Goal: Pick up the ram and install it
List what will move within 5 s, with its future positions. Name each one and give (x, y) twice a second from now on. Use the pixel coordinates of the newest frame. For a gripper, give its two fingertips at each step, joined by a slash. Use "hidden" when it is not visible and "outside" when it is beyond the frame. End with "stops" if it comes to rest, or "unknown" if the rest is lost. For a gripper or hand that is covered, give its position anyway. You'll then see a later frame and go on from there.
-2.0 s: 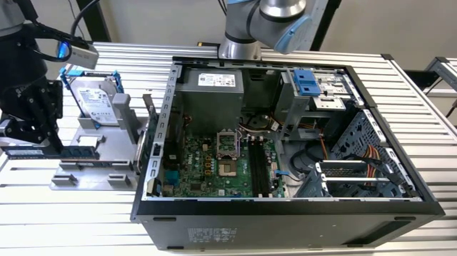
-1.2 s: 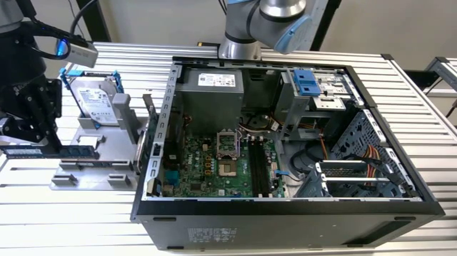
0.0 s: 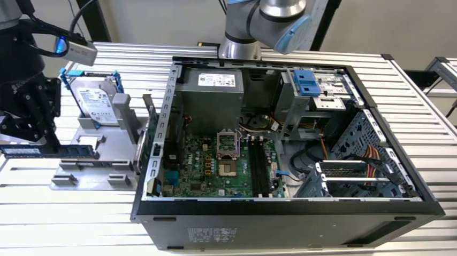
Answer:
RAM stick: (47, 151) (47, 151) (46, 150) (46, 146) (48, 141) (52, 134) (56, 127) (60, 120) (57, 117) (55, 113) (52, 110)
gripper: (52, 150)/(52, 150) (51, 150)/(51, 150) (50, 148)/(50, 148) (50, 145)/(50, 145) (52, 140)/(52, 140) (57, 132)/(57, 132) (61, 124)/(61, 124) (63, 118)/(63, 118) (61, 115)/(61, 115) (58, 111)/(58, 111) (56, 108)/(56, 108)

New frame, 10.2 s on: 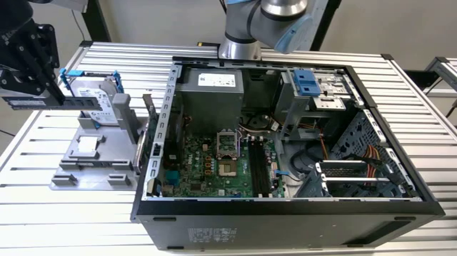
RAM stick: (52, 103) (56, 103) (59, 103) (63, 103) (66, 103) (70, 103) (74, 104) (77, 104) (81, 104) (84, 104) (87, 104)
gripper: (57, 101)/(57, 101) (61, 101)/(61, 101) (64, 102)/(64, 102) (68, 102)/(68, 102) (71, 102)/(71, 102) (74, 102)/(74, 102) (78, 102)/(78, 102) (81, 102)/(81, 102) (85, 102)/(85, 102) (88, 102)/(88, 102) (92, 102)/(92, 102)

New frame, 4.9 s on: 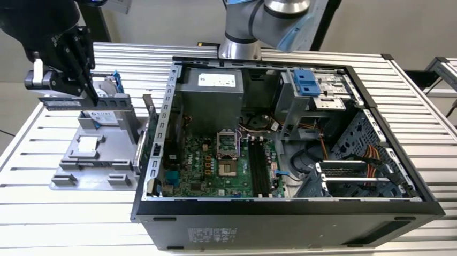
RAM stick: (86, 104) (90, 104) (93, 104) (96, 104) (100, 104) (103, 104) (106, 104) (109, 104) (112, 104) (114, 104) (116, 104)
gripper: (91, 102)/(91, 102) (94, 102)/(94, 102) (98, 102)/(98, 102) (101, 102)/(101, 102) (104, 102)/(104, 102) (107, 102)/(107, 102) (111, 102)/(111, 102) (114, 103)/(114, 103) (116, 103)/(116, 103) (119, 103)/(119, 103) (122, 103)/(122, 103)

